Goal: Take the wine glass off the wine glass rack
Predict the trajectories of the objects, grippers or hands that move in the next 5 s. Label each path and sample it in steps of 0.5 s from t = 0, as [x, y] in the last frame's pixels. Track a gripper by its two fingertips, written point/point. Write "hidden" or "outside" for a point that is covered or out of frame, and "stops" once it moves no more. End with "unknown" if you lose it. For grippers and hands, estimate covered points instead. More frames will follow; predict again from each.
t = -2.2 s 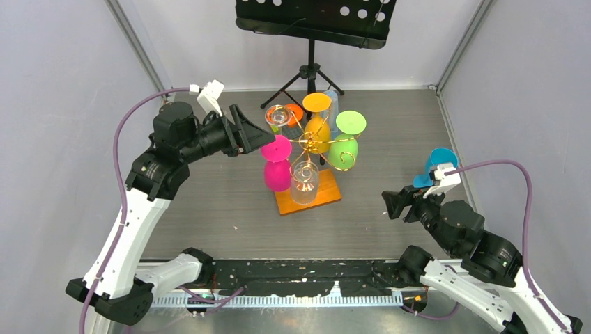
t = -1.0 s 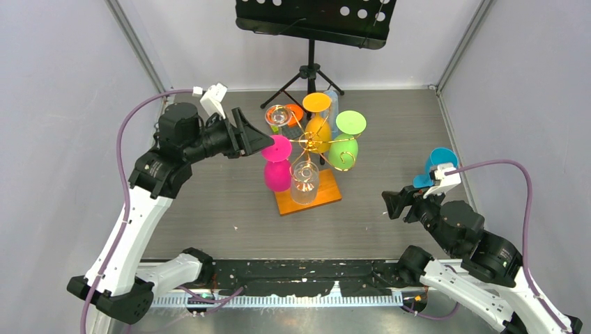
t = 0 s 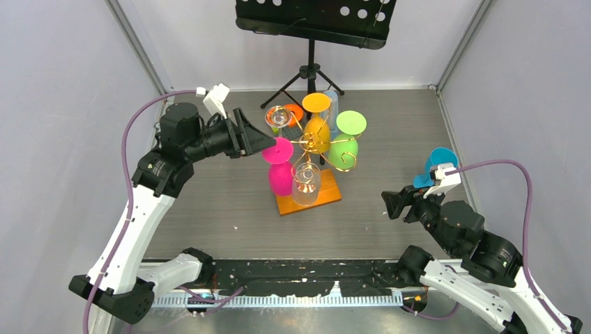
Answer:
pink wine glass: [281, 169] [281, 169] [279, 169] [278, 170] [278, 170] [277, 170] [274, 168] [271, 166] [269, 165] [268, 162] [270, 156]
robot's left gripper: [266, 143]/[275, 141] [267, 143]/[276, 140] [262, 143]/[275, 140] [256, 150]/[269, 146] [262, 161]/[273, 155] [267, 158]/[275, 153] [268, 154]/[277, 149] [270, 153]/[277, 148] [273, 151]/[277, 149] stops

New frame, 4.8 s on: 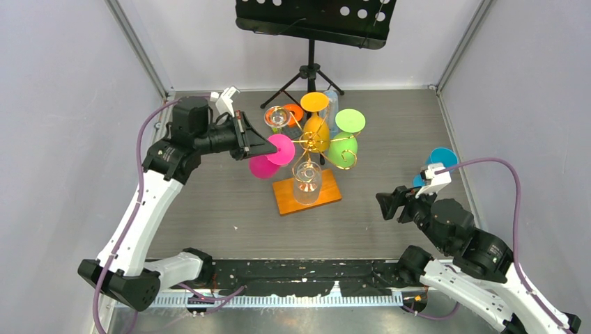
pink wine glass: [271, 158] [269, 153] [261, 152] [266, 150] [277, 149] [282, 155] [279, 164] [271, 178] [261, 200] [251, 220] [259, 220]
robot's left gripper: [276, 149]/[276, 149] [273, 144]/[273, 144] [266, 142]/[266, 142] [265, 135]/[266, 135] [278, 134]/[278, 134] [280, 141]/[280, 140] [279, 151]/[279, 151] [269, 170]/[269, 169] [259, 203]/[260, 203] [254, 230]/[254, 231] [264, 235]/[264, 236]
robot's right gripper: [378, 194]/[398, 190] [378, 194]/[399, 190] [378, 194]/[399, 190] [379, 194]/[400, 190] [381, 195]/[402, 191] [382, 194]/[403, 190] [382, 194]/[403, 190] [383, 189]/[405, 184] [367, 194]/[387, 184] [350, 209]/[365, 198] [325, 224]/[337, 209]

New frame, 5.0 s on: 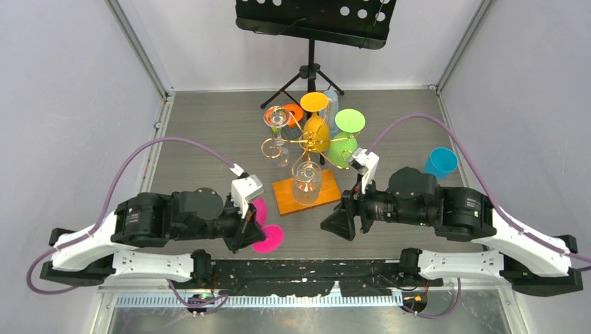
pink wine glass: [260, 221] [253, 213] [255, 205] [253, 203] [252, 201] [248, 199] [273, 192] [307, 173] [316, 182] [310, 196] [299, 205]
robot's left gripper: [265, 236]/[266, 236] [270, 241]/[270, 241] [270, 241]/[270, 242] [267, 240]/[268, 241] [267, 238]/[268, 239] [264, 231]/[271, 245] [266, 221]/[280, 251] [271, 208]/[286, 237] [267, 192]/[284, 213] [254, 183]/[269, 195] [257, 193]/[270, 199]
robot's right gripper: [322, 224]/[334, 209] [295, 217]/[310, 205] [275, 220]/[291, 209] [258, 228]/[275, 218] [256, 225]/[260, 223] [257, 224]/[259, 223] [284, 215]/[285, 214] [318, 197]/[319, 195] [336, 198]/[337, 196] [334, 205]/[334, 203] [317, 210]/[317, 207]

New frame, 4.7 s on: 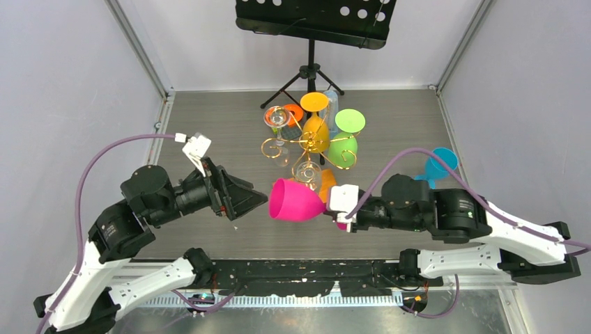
pink wine glass: [304, 203] [295, 206] [286, 205] [284, 210] [274, 220] [254, 212] [232, 191] [217, 175] [205, 163] [201, 160] [201, 155]
robot's left gripper: [254, 186]/[269, 194] [258, 196]/[270, 201] [264, 203]/[268, 205] [266, 205]/[266, 205] [258, 216]/[258, 216] [232, 211]/[233, 211] [215, 190]/[216, 190] [198, 174]/[199, 174] [187, 163]/[187, 163] [186, 162]/[187, 161] [185, 156]/[187, 154]
robot's right gripper: [326, 209]/[326, 206] [315, 209]/[315, 207] [308, 207]/[308, 204] [306, 210]/[308, 200] [328, 207]/[334, 184] [330, 195]/[344, 169] [357, 166]/[382, 148] [360, 157]/[384, 148] [359, 161]/[382, 152] [366, 170]/[390, 160] [372, 173]/[397, 164]

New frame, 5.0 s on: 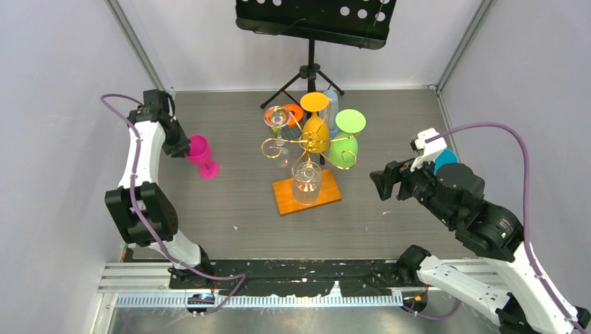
green wine glass: [345, 140] [345, 140] [345, 140] [345, 140] [345, 140] [345, 140] [347, 140] [350, 139] [347, 136] [352, 130] [354, 131]
robot's left gripper: [185, 156]/[187, 154] [176, 156]/[190, 149] [174, 155]/[192, 146] [208, 161]/[226, 159] [225, 175]/[242, 176] [230, 176]/[247, 179] stops
robot's right gripper: [372, 173]/[396, 163] [375, 173]/[401, 164] [371, 161]/[399, 152] [361, 127]/[388, 123] [357, 115]/[378, 117] [352, 118]/[366, 121] [351, 117]/[360, 119] [354, 114]/[359, 115] [348, 119]/[353, 120] [348, 116]/[348, 116] [359, 115]/[359, 115]

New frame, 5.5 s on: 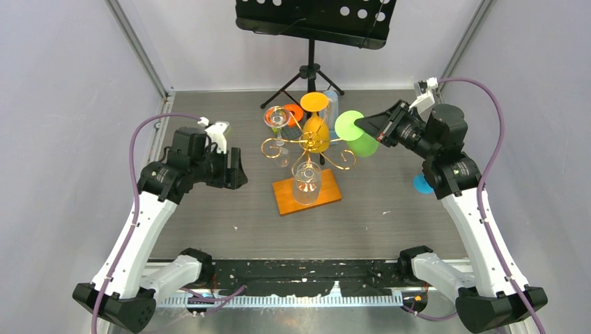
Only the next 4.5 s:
green wine glass: [357, 135] [345, 138] [342, 130] [351, 120] [379, 116] [392, 114] [370, 108] [333, 117] [293, 137] [257, 153]
robot's left gripper: [229, 176]/[246, 179] [229, 176]/[246, 179] [229, 176]/[246, 180] [228, 176]/[247, 180] [229, 177]/[247, 180] [228, 182]/[246, 187] [231, 179]/[248, 184] [237, 179]/[251, 185] [239, 177]/[250, 186] [242, 178]/[249, 190]
robot's right gripper: [358, 122]/[358, 122] [345, 125]/[345, 125] [342, 116]/[343, 116] [351, 104]/[352, 105] [381, 105]/[382, 105] [385, 111]/[386, 111] [357, 119]/[358, 118] [328, 144]/[329, 144] [298, 183]/[298, 183] [264, 203]/[264, 202]

